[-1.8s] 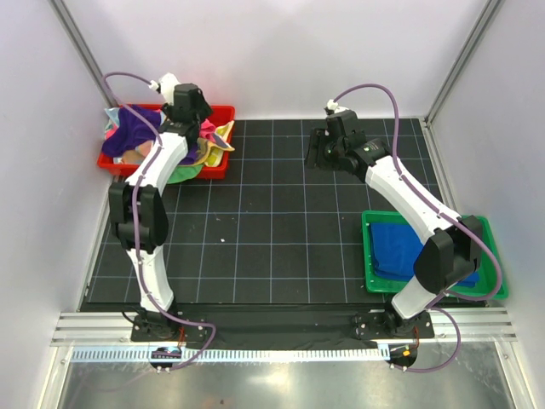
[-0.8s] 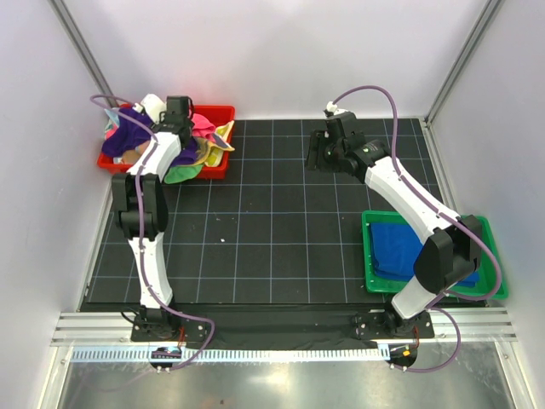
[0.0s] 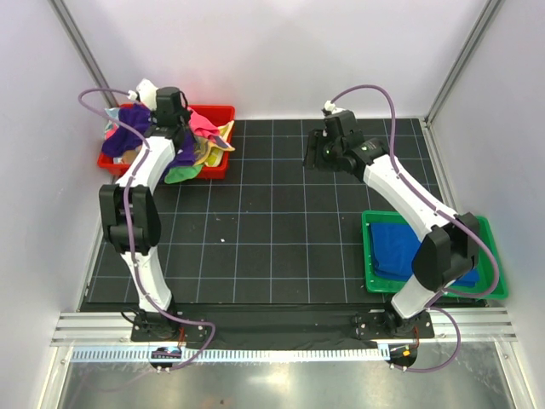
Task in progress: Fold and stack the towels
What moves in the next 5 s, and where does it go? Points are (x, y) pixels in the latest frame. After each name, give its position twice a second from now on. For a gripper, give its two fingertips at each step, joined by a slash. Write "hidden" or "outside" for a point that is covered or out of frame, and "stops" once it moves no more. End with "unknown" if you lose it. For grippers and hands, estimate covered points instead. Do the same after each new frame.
light blue polka-dot towel: (153, 135) (158, 133) (162, 131) (167, 129) (176, 125) (185, 124) (192, 123) (198, 123) stops
purple towel: (146, 134) (146, 134) (147, 134) (148, 134) (152, 139) (154, 140) (155, 140) (156, 140) (159, 141) (160, 141) (164, 141)
pink towel: (119, 133) (119, 133) (119, 131) (119, 131) (122, 129) (125, 128) (127, 128) (130, 127) stops
left gripper: (185, 111)/(188, 115) (203, 108)/(206, 112) (213, 104)/(215, 108) (221, 106)/(222, 110) (226, 104)/(226, 109) (222, 110)/(223, 117) (215, 119)/(219, 128) (203, 128)/(208, 140) (187, 134)/(192, 148) (184, 135)/(188, 147) (175, 139)/(178, 147)
right gripper: (311, 136)/(305, 165) (279, 124)/(272, 153) (241, 114)/(229, 141) (226, 112)/(213, 132) (222, 111)/(214, 124) (227, 110)/(221, 120) (234, 111)/(230, 117) (238, 112)/(235, 116) (235, 115)/(233, 119) stops

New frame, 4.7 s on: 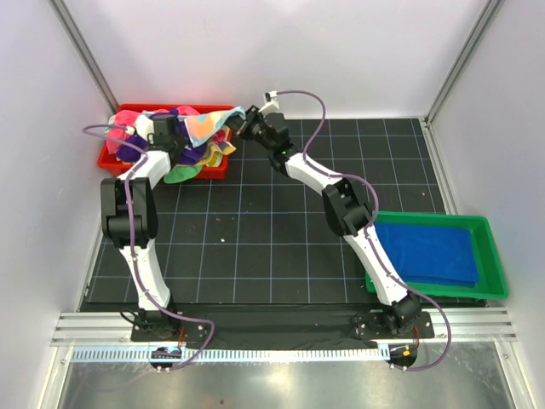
light blue polka-dot towel: (199, 125) (201, 124) (202, 123) (204, 120) (205, 118) (210, 112) (215, 104) (221, 95) (229, 89) (248, 83) (284, 113)
purple towel: (162, 141) (166, 141) (167, 142) (165, 142) (163, 141) (167, 140) (172, 137) (178, 135) (181, 139) (182, 139) (188, 136)
left gripper: (181, 137)/(184, 147) (170, 141)/(171, 147) (154, 143)/(156, 147) (150, 147)/(152, 151) (146, 149)/(147, 154) (145, 151)/(147, 155) (144, 148)/(144, 156) (142, 146)/(142, 157) (144, 143)/(143, 158) (150, 139)/(147, 157) (176, 138)/(169, 155)
right gripper: (232, 118)/(230, 122) (231, 114)/(228, 118) (230, 109)/(227, 113) (232, 102)/(230, 106) (234, 97)/(231, 101) (239, 82)/(236, 87) (245, 70)/(243, 75) (252, 57)/(249, 62) (256, 48)/(253, 53) (268, 32)/(264, 38) (278, 56)/(274, 62)

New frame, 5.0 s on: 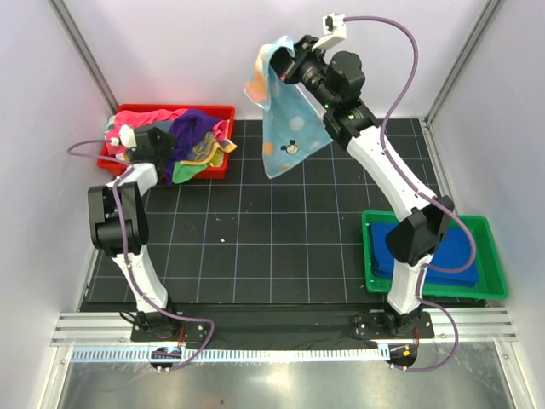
light blue polka-dot towel: (285, 111) (269, 132) (259, 168) (271, 213) (284, 235) (286, 236) (286, 236) (286, 235) (288, 228) (283, 216) (293, 214)
left gripper: (175, 138)/(168, 155) (187, 136)/(180, 153) (192, 136)/(198, 153) (198, 144)/(215, 162) (239, 169)/(251, 187) (277, 190)/(282, 208) (290, 196)/(291, 214) (294, 199)/(294, 207) (279, 190)/(280, 195) (261, 173)/(261, 177) (254, 184)/(254, 188)
right gripper: (278, 54)/(274, 60) (278, 82)/(275, 87) (276, 124)/(274, 130) (292, 155)/(290, 160) (307, 173)/(305, 178) (308, 181)/(307, 187) (308, 181)/(307, 187) (308, 181)/(307, 187) (312, 181)/(310, 186) (313, 174)/(312, 178) (321, 183)/(321, 187)

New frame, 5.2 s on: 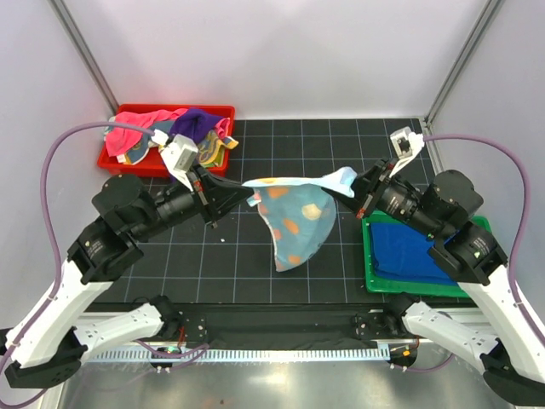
light blue polka-dot towel: (296, 214) (280, 205) (280, 196) (280, 196) (280, 196) (280, 196) (280, 194) (279, 189) stops
left gripper: (252, 188)/(252, 193) (247, 124)/(248, 129) (243, 111)/(249, 136) (250, 136)/(263, 160) (240, 204)/(246, 227) (242, 210)/(249, 236) (245, 209)/(252, 235) (246, 208)/(254, 235) (245, 208)/(254, 238) (242, 212)/(252, 242) (242, 215)/(251, 245)
right gripper: (324, 186)/(324, 190) (295, 144)/(294, 148) (305, 134)/(300, 154) (330, 154)/(328, 177) (321, 215)/(318, 234) (309, 230)/(311, 249) (309, 236)/(310, 241) (299, 212)/(301, 217) (295, 193)/(297, 197) (291, 190)/(294, 194) (289, 192)/(293, 196)

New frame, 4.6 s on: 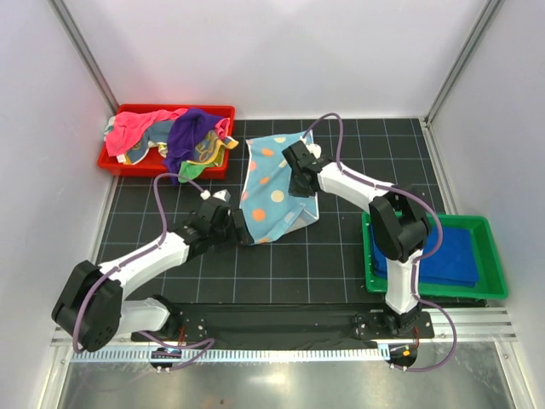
left gripper: (241, 213)/(251, 243) (242, 216)/(251, 245) (244, 217)/(251, 246) (244, 217)/(252, 245) (245, 218)/(253, 242) (248, 229)/(251, 239) (249, 225)/(252, 230) (251, 230)/(253, 235) (246, 237)/(249, 243) (238, 242)/(242, 250) (240, 243)/(243, 251)
right gripper: (290, 191)/(293, 195) (288, 193)/(292, 196) (287, 195)/(292, 199) (287, 197)/(291, 200) (288, 196)/(292, 200) (292, 200)/(295, 203) (298, 204)/(301, 208) (300, 213)/(304, 217) (299, 213)/(302, 217) (296, 209)/(299, 213) (295, 209)/(299, 213)

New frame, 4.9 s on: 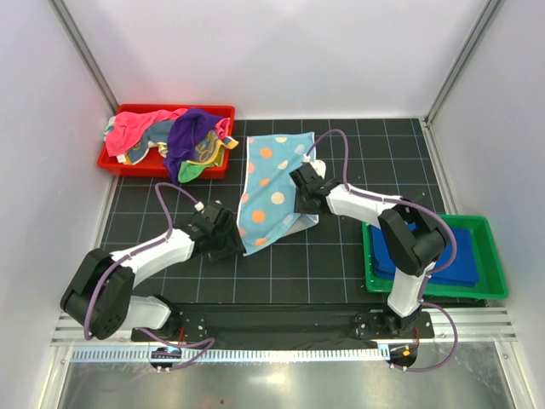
light blue polka-dot towel: (278, 189) (278, 189) (279, 192) (279, 198) (280, 204) (280, 206) (281, 207) (282, 210) stops
left gripper: (239, 244)/(243, 252) (241, 242)/(244, 249) (242, 242)/(244, 248) (242, 243)/(244, 249) (243, 243)/(244, 250) (249, 246)/(249, 254) (262, 251)/(258, 260) (268, 259)/(263, 268) (270, 262)/(265, 271) (272, 257)/(267, 265) (272, 254)/(268, 262)
right gripper: (295, 209)/(298, 213) (296, 209)/(300, 213) (300, 218)/(304, 223) (306, 234)/(309, 240) (312, 250)/(314, 257) (315, 260)/(318, 266) (317, 264)/(320, 270) (321, 264)/(325, 271) (317, 260)/(322, 267) (308, 256)/(313, 261) (303, 254)/(307, 259)

